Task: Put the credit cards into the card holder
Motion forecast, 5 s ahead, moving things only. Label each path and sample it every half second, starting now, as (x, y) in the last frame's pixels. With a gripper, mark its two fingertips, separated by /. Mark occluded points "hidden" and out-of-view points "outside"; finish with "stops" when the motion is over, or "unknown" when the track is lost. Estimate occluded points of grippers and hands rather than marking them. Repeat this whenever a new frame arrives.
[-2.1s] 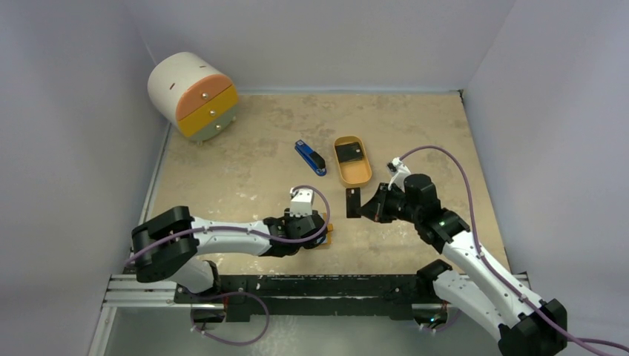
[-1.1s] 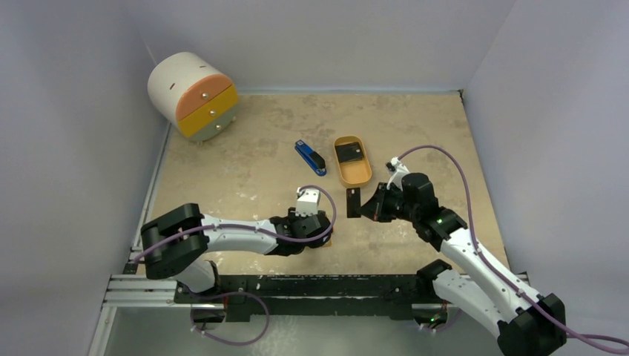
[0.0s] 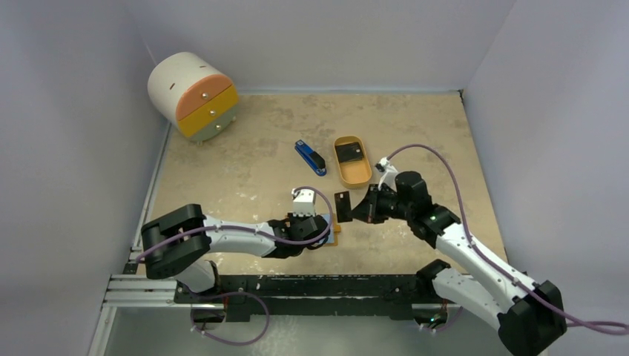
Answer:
black credit card: (343, 207) (332, 219) (330, 221) (330, 226) (328, 227) (321, 229) (312, 232) (311, 233) (311, 232) stops
robot's left gripper: (311, 230)/(313, 230) (310, 230)/(312, 230) (310, 230)/(312, 230) (310, 230)/(312, 230) (306, 231)/(312, 232) (300, 229)/(309, 230) (294, 228)/(306, 228) (290, 230)/(293, 230) (281, 232)/(283, 232) stops
robot's right gripper: (349, 214)/(349, 214) (338, 224)/(338, 224) (336, 226)/(336, 226) (337, 230)/(337, 230) (334, 232)/(334, 232) (329, 234)/(329, 234) (319, 237)/(319, 237) (318, 236)/(318, 236) (318, 234)/(318, 234) (316, 235)/(316, 235) (312, 234)/(312, 234)

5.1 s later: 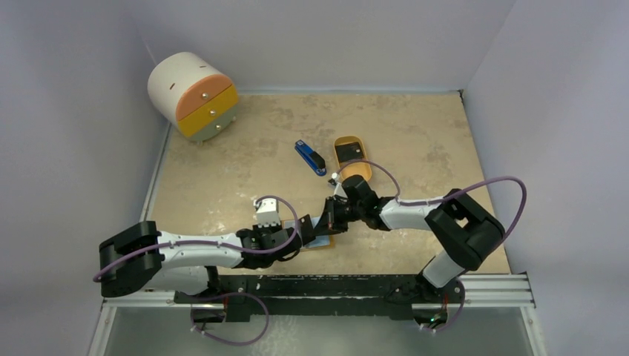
black credit card: (306, 230) (303, 233) (301, 234) (298, 234) (297, 234) (294, 234) (294, 234) (294, 235) hidden hidden hidden
robot's left gripper: (278, 236)/(280, 236) (280, 235)/(283, 235) (281, 235)/(284, 235) (282, 235)/(285, 235) (282, 235)/(284, 235) (280, 237)/(282, 237) (275, 234)/(277, 234) (282, 231)/(285, 231) (304, 231)/(306, 231) (306, 228)/(308, 228) (311, 228)/(313, 227)
robot's right gripper: (312, 234)/(312, 234) (310, 237)/(310, 237) (306, 240)/(310, 242) (304, 239)/(309, 240) (298, 242)/(303, 243) (293, 239)/(303, 239) (305, 232)/(315, 231) (337, 224)/(347, 225) (327, 217)/(335, 217) (325, 221)/(330, 220) (328, 230)/(333, 229)

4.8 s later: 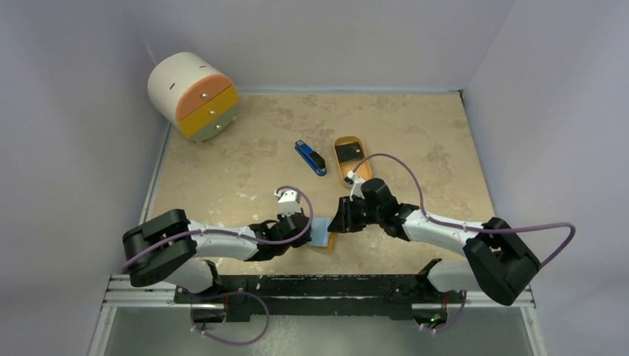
orange card holder: (310, 231) (313, 229) (314, 229) (316, 229) (318, 228) (325, 225) (327, 223) (327, 222) (327, 223) (325, 227) (320, 233)
robot's left gripper: (309, 228)/(310, 228) (312, 227)/(314, 227) (312, 227)/(314, 227) (314, 225)/(315, 225) (315, 225)/(316, 225) (320, 222)/(322, 221) (325, 220)/(326, 219) (326, 220)/(326, 219) (325, 220)/(326, 220) (296, 221)/(306, 218) (288, 228)/(295, 227)
robot's right gripper: (328, 228)/(333, 227) (328, 229)/(336, 228) (327, 235)/(334, 234) (328, 248)/(334, 245) (332, 251)/(338, 249) (336, 246)/(343, 251) (345, 230)/(354, 239) (342, 228)/(351, 236) (345, 231)/(346, 232) (345, 232)/(346, 232) (342, 237)/(342, 237)

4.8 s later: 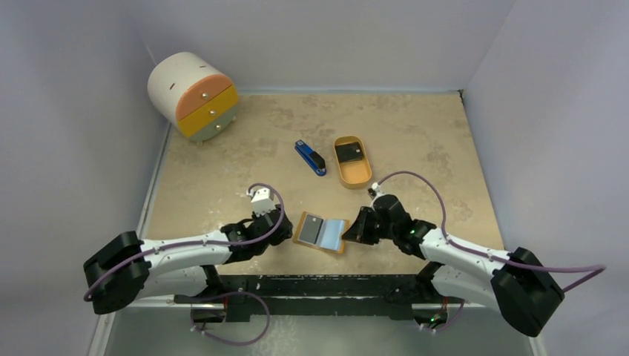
robot's left gripper: (281, 226)/(291, 224) (301, 230)/(305, 230) (304, 234)/(308, 233) (304, 234)/(307, 233) (304, 233)/(307, 233) (303, 233)/(305, 232) (302, 233)/(304, 232) (290, 228)/(295, 227) (290, 221)/(301, 221) (292, 229)/(304, 230) (299, 230)/(300, 230)
robot's right gripper: (343, 237)/(344, 237) (331, 230)/(335, 230) (315, 228)/(323, 227) (316, 229)/(325, 228) (310, 225)/(319, 223) (333, 224)/(340, 223) (321, 229)/(326, 228) (314, 230)/(320, 230) (312, 230)/(317, 229) stops

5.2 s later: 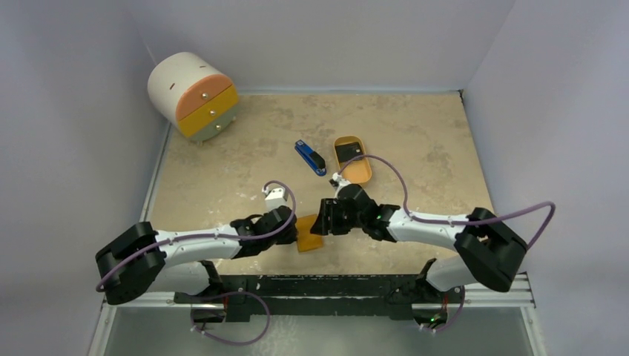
orange card holder: (310, 233) (310, 228) (312, 225) (313, 224) (325, 178) (342, 124) (357, 105) stops
robot's left gripper: (295, 231)/(296, 231) (297, 229)/(298, 229) (300, 228)/(301, 228) (299, 229)/(301, 228) (285, 220)/(298, 216) (231, 149)/(246, 132) (284, 118)/(304, 109) (303, 104)/(326, 99) (333, 113)/(354, 114) (344, 112)/(354, 112) (356, 110)/(357, 110)
robot's right gripper: (311, 230)/(321, 229) (317, 235)/(328, 236) (312, 232)/(321, 234) (314, 233)/(316, 234) (314, 218)/(317, 218) (350, 139)/(353, 138) (376, 107)/(379, 105) (374, 110)/(377, 109) (374, 112)/(377, 110) stops

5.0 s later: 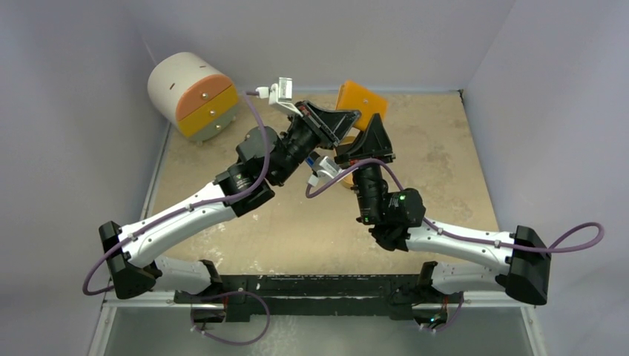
orange card holder: (362, 105) (298, 94) (271, 156) (307, 194) (321, 212) (322, 207) (326, 207) (320, 209) (316, 210) (316, 209) (324, 195)
robot's left gripper: (355, 110)/(357, 110) (298, 100)/(301, 99) (266, 157)/(269, 160) (312, 206)/(312, 210) (317, 211)/(316, 215) (315, 206)/(314, 210) (318, 206)/(318, 211) (312, 210)/(312, 214) (309, 210)/(308, 214) (309, 209)/(308, 213) (305, 189)/(305, 213)
robot's right gripper: (370, 114)/(372, 113) (320, 153)/(343, 125) (338, 200)/(352, 164) (319, 223)/(316, 195) (335, 229)/(328, 202) (378, 244)/(364, 203) (357, 227)/(351, 190) (338, 221)/(335, 187) (332, 229)/(326, 208) (323, 219)/(321, 213) (329, 204)/(329, 202)

